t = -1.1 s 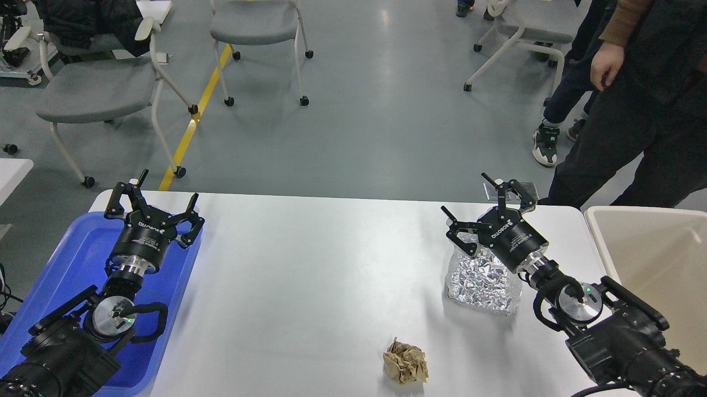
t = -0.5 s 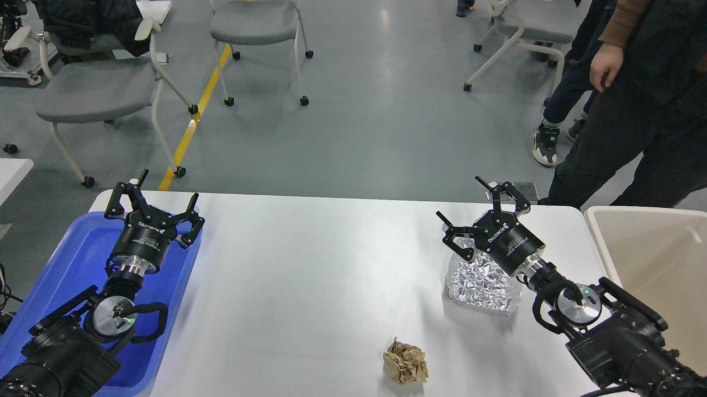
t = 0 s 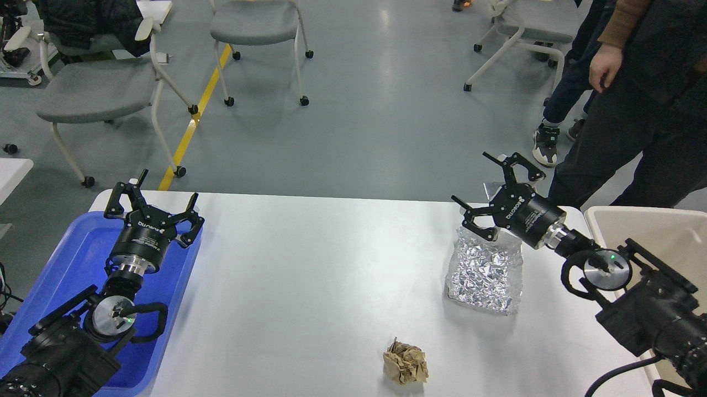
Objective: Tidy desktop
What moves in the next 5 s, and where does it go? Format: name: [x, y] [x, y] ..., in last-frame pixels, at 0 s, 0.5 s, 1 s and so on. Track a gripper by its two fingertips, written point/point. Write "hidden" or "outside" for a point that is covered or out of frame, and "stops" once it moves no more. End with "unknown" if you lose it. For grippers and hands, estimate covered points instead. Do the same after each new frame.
crumpled aluminum foil tray: [484, 270] [484, 270] [484, 270] [484, 270] [484, 270] [484, 270] [484, 270] [485, 270] [496, 261] [536, 216] [612, 162]
robot's right gripper: [483, 158]/[452, 195] [528, 111]/[503, 156] [518, 135]/[520, 179] [510, 194]/[538, 219] [487, 230]/[520, 245] [496, 245]/[530, 259] [491, 252]/[523, 266] [504, 267]/[504, 267] [507, 262]/[507, 262] [548, 225]/[548, 225] [624, 159]/[624, 159]

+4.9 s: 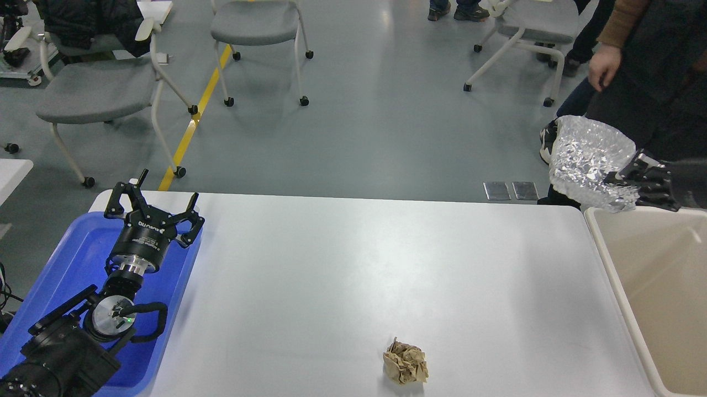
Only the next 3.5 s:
crumpled aluminum foil tray: [593, 163] [674, 159] [684, 243] [680, 277] hidden hidden hidden hidden
robot's right gripper: [605, 171]/[605, 171] [705, 167]/[705, 167] outside outside [681, 257]/outside [698, 195]/[705, 237] [633, 154]/[602, 190] [521, 144]/[485, 176]

